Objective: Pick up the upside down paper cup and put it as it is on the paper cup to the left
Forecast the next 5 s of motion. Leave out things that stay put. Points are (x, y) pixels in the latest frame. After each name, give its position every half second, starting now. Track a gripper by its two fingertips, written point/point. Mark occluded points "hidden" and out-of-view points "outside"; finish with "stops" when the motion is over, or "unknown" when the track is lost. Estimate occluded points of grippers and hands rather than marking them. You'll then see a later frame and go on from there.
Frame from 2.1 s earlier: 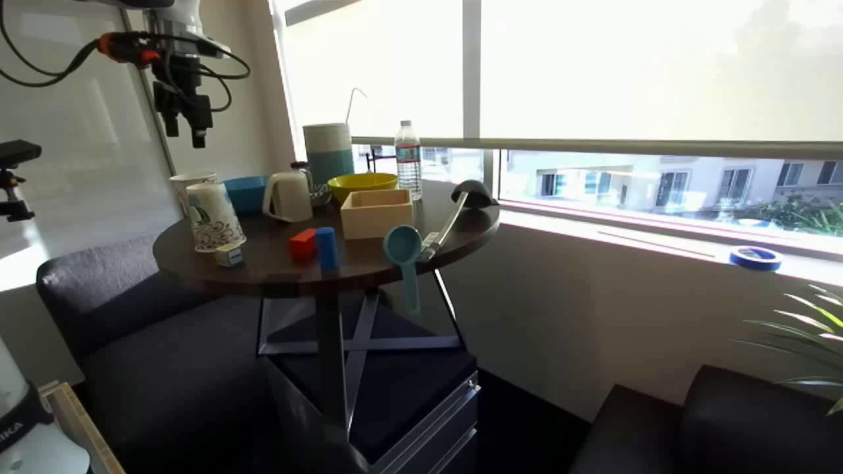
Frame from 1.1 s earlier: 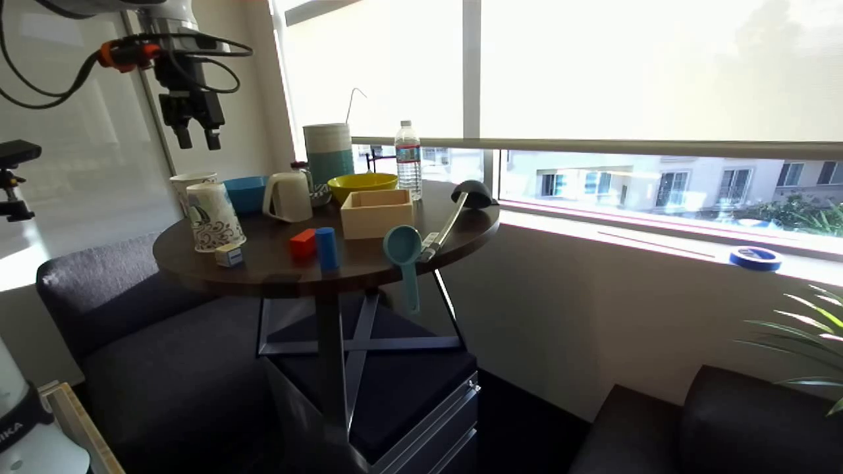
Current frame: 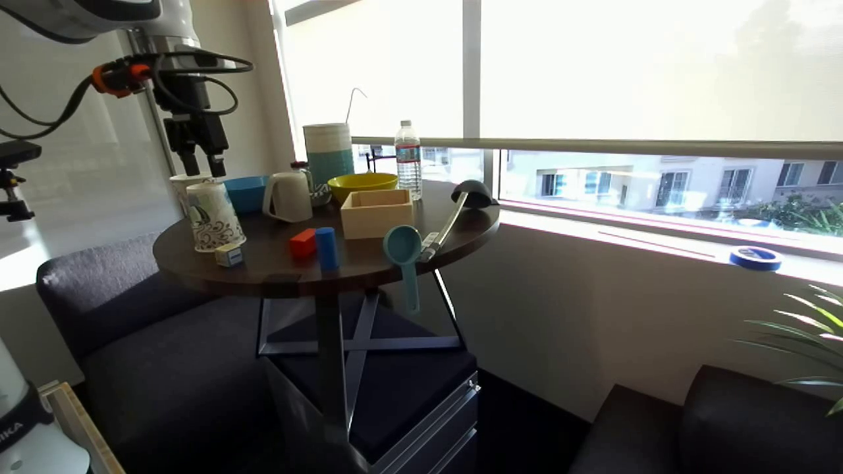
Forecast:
patterned white paper cup: (213, 219) (213, 219) (214, 219) (217, 219) (217, 219) (217, 213) (207, 189) (201, 163) (197, 138) (190, 135) (188, 141)
gripper: (220, 175)/(197, 175) (227, 191)/(205, 188) (229, 193)/(208, 189) (227, 196)/(212, 193) (226, 196)/(212, 193) (226, 191)/(212, 189) (216, 167)/(201, 166) (204, 125)/(186, 128) (205, 110)/(184, 114) (198, 112)/(174, 115) (199, 117)/(174, 120)

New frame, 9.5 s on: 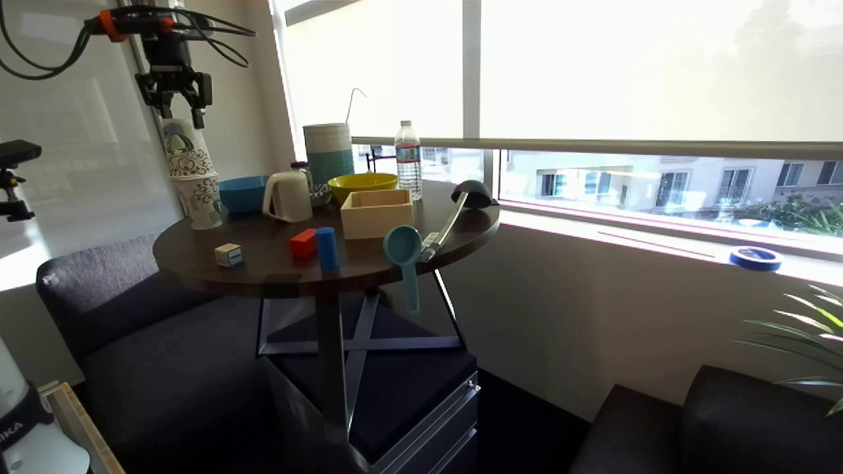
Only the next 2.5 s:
gripper: (200, 127)/(173, 128) (200, 127)/(173, 128) (205, 123)/(167, 124) (207, 117)/(169, 120) (191, 78)/(152, 84) (165, 56)/(125, 59)

